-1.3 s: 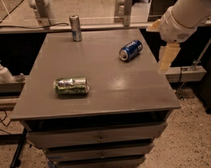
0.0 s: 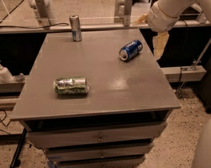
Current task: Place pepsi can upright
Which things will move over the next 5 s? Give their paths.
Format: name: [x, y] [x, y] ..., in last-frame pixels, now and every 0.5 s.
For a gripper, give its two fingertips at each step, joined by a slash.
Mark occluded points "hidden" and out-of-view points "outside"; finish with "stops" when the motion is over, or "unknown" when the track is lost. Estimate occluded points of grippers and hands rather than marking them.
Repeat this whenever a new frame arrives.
blue pepsi can: [130, 50] [130, 50] [130, 50] [130, 50] [130, 50] [130, 51] [130, 50] [128, 47] [128, 42] [131, 40] [130, 45]
robot gripper: [133, 24]/[157, 59] [125, 34]/[155, 62] [121, 38]/[152, 61] [119, 39]/[149, 59] [116, 40]/[145, 57] [122, 44]/[138, 60] [124, 45]/[133, 58] [122, 41]/[129, 55] [122, 36]/[128, 50] [124, 36]/[128, 49] [124, 40]/[126, 53]

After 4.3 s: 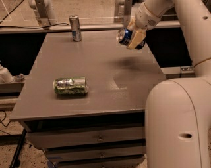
blue pepsi can: [131, 39] [130, 44] [129, 49] [131, 48] [132, 47] [134, 49] [135, 53] stops
robot gripper: [124, 34]/[129, 48] [124, 39]/[127, 52] [124, 43]/[124, 56] [126, 43]/[125, 55] [128, 41]/[126, 52] [130, 43]/[127, 54] [132, 47]/[129, 56] [132, 47]/[129, 56] [133, 47]/[130, 56] [135, 46]/[131, 59] [149, 41]/[144, 60]

